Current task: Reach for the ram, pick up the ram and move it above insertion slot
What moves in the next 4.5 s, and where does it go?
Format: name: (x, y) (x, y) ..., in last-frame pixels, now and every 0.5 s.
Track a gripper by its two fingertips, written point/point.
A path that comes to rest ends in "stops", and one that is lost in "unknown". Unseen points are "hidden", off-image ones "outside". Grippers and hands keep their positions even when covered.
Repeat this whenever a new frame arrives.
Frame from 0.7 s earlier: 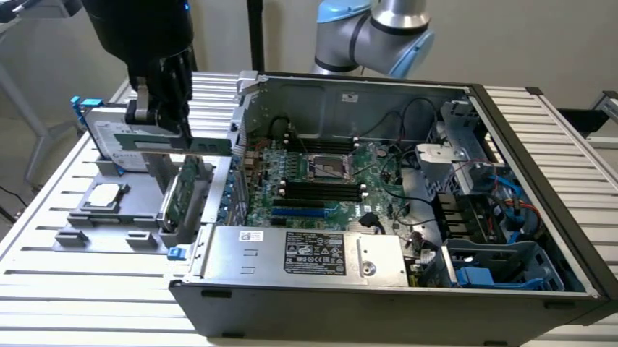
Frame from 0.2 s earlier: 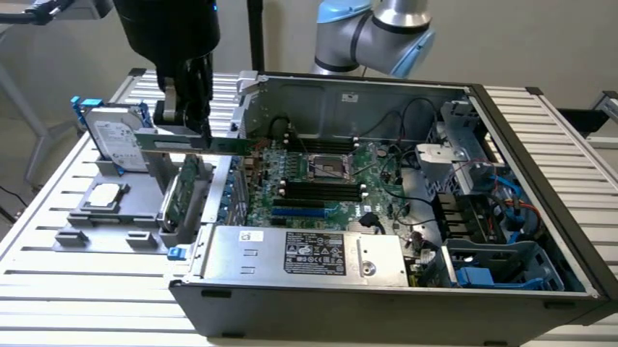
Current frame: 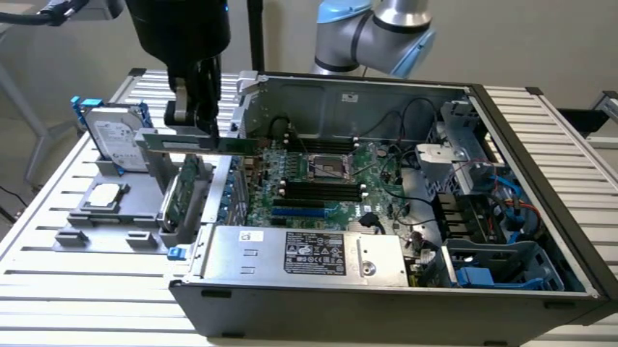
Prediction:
green RAM stick: (202, 145) (222, 145) (241, 145) (259, 143) (277, 140) (294, 137) (304, 130) (311, 124) (316, 119) (320, 116)
gripper: (218, 143)/(218, 145) (238, 144)/(238, 146) (258, 145)/(257, 147) (277, 146)/(277, 148) (295, 144)/(295, 146) (309, 139)/(309, 141) (319, 133)/(319, 135) (325, 125)/(325, 127) (329, 119)/(330, 121) (333, 116)/(334, 118)

